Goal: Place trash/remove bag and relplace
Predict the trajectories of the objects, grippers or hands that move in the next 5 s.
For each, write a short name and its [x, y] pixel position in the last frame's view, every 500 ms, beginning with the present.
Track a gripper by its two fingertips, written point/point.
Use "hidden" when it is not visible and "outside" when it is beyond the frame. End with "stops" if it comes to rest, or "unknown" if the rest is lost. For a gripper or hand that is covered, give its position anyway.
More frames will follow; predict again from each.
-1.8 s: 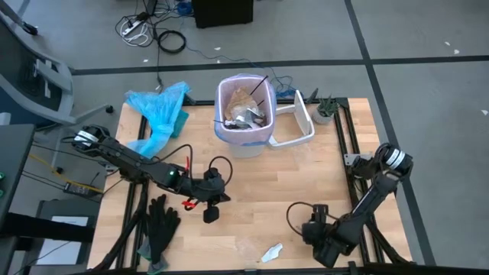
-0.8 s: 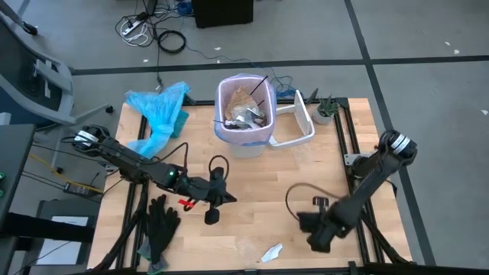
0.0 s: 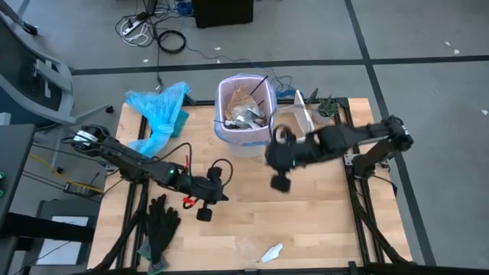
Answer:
robot's left gripper: [228, 200]/[228, 200] [225, 194]/[225, 194] [225, 194]/[225, 194] [226, 193]/[226, 193] [225, 210]/[225, 210] [233, 211]/[232, 217] [246, 218]/[242, 230] [251, 240]/[245, 250] [248, 248]/[241, 256] [248, 245]/[247, 246] [256, 233]/[256, 233]
robot's right gripper: [266, 165]/[266, 165] [246, 92]/[246, 92] [248, 83]/[252, 79] [253, 119]/[255, 112] [276, 179]/[276, 170] [299, 211]/[300, 202] [312, 234]/[315, 227] [310, 239]/[311, 232] [311, 241]/[312, 233] [311, 243]/[310, 235] [298, 251]/[294, 242]

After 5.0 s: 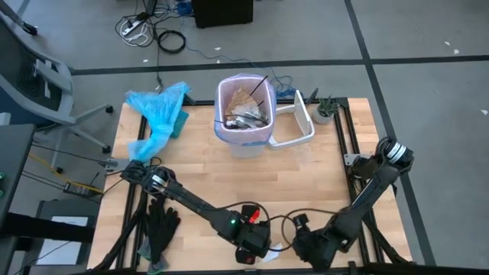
clear plastic wrapper: hidden hidden hidden hidden [249, 102] [249, 106] [247, 112] stops
robot's left gripper: [256, 233]/[256, 233] [259, 232]/[259, 232] [246, 193]/[246, 193] [247, 135]/[247, 135] [242, 93]/[244, 96] [237, 92]/[242, 99] [251, 146]/[254, 154] [234, 200]/[236, 208] [222, 208]/[222, 213] stops
robot's right gripper: [298, 251]/[294, 242] [292, 255]/[287, 243] [292, 256]/[288, 243] [291, 255]/[288, 242] [290, 256]/[288, 243] [290, 256]/[288, 243] [290, 256]/[288, 243] [288, 264]/[285, 251] [279, 260]/[275, 246] [274, 256]/[270, 243] [275, 257]/[271, 245]

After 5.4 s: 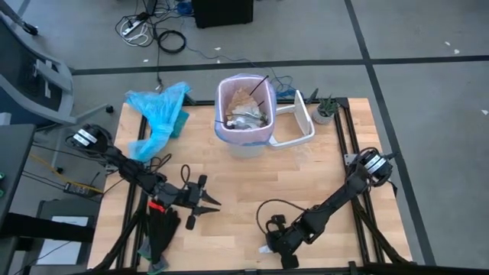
white paper scrap: [267, 248] [255, 211] [247, 157] [243, 110] [244, 117] stops
robot's left gripper: [222, 205]/[220, 211] [219, 183]/[218, 189] [217, 177]/[216, 183] [215, 163]/[216, 167] [213, 167]/[213, 168] [196, 163]/[196, 163] [193, 160]/[193, 160] [193, 159]/[193, 159] [194, 155]/[194, 155] stops
robot's right gripper: [273, 248]/[273, 247] [261, 216]/[261, 216] [252, 159]/[252, 159] [247, 109]/[247, 109] [246, 106]/[248, 102] [268, 114]/[271, 111] [301, 151]/[303, 150] [317, 166]/[321, 165] [312, 168]/[320, 164] [299, 162]/[311, 154] [296, 164]/[300, 162]

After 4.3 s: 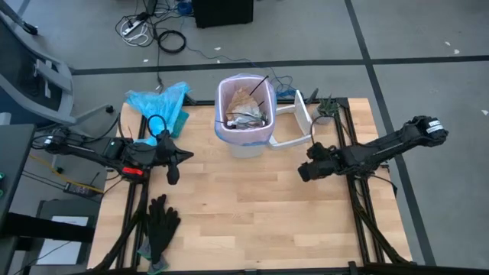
clear plastic pouch: [303, 155] [300, 153] [297, 151] [294, 149] [272, 126] [250, 103] [240, 100] [242, 114] stops
robot's left gripper: [194, 154]/[194, 155] [194, 152]/[194, 152] [194, 151]/[194, 151] [195, 151]/[195, 151] [196, 154]/[196, 154] [196, 154]/[196, 154] [196, 152]/[196, 153] [196, 153]/[196, 154] [195, 153]/[195, 153] [197, 152]/[197, 152] [201, 144]/[201, 144]
robot's right gripper: [302, 164]/[313, 157] [298, 164]/[308, 158] [293, 171]/[293, 171] [294, 166]/[294, 166] [280, 131]/[280, 131] [249, 100]/[249, 100] [241, 105]/[242, 104] [243, 102]/[247, 99] [279, 115]/[283, 112] [296, 156]/[300, 154] [285, 146]/[287, 145]

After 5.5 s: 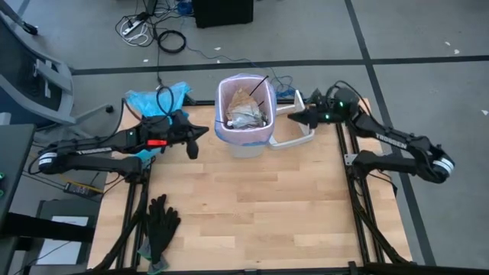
robot's left gripper: [209, 129]/[209, 129] [208, 126]/[208, 126] [201, 122]/[201, 122] [196, 114]/[196, 114] [195, 109]/[195, 109] [204, 124]/[204, 124] [205, 112]/[205, 112] [206, 117]/[206, 116] [214, 123]/[214, 124] [216, 124]/[215, 125] [216, 126]/[215, 127]
robot's right gripper: [288, 117]/[288, 116] [278, 106]/[277, 105] [276, 105]/[276, 105] [274, 104]/[274, 104] [248, 100]/[248, 100] [247, 87]/[247, 87] [263, 90]/[263, 90] [273, 93]/[273, 93] [275, 99]/[275, 99] stops

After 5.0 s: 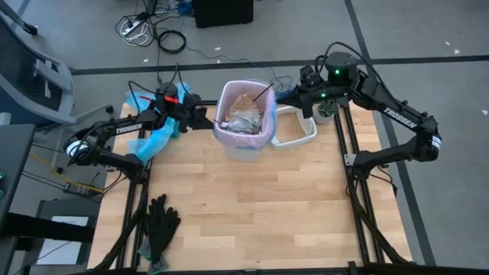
lilac trash bag with blue drawstring: [245, 115] [245, 115] [244, 112] [240, 108] stops
white trash bin: [244, 121] [244, 121] [244, 121] [237, 120] [231, 120] stops
robot's left gripper: [216, 126]/[215, 127] [210, 125]/[210, 125] [212, 114]/[212, 114] [218, 80]/[218, 80] [214, 71]/[214, 71] [209, 76]/[209, 76] [213, 90]/[213, 90] [226, 101]/[226, 101] [231, 100]/[231, 100] stops
robot's right gripper: [277, 101]/[277, 101] [277, 99]/[277, 99] [278, 102]/[278, 102] [279, 103]/[279, 103] [280, 106]/[280, 106] [275, 120]/[275, 120] [272, 116]/[272, 116] [276, 112]/[276, 112] [274, 109]/[274, 110] [262, 110]/[262, 111] [262, 110]/[262, 110]

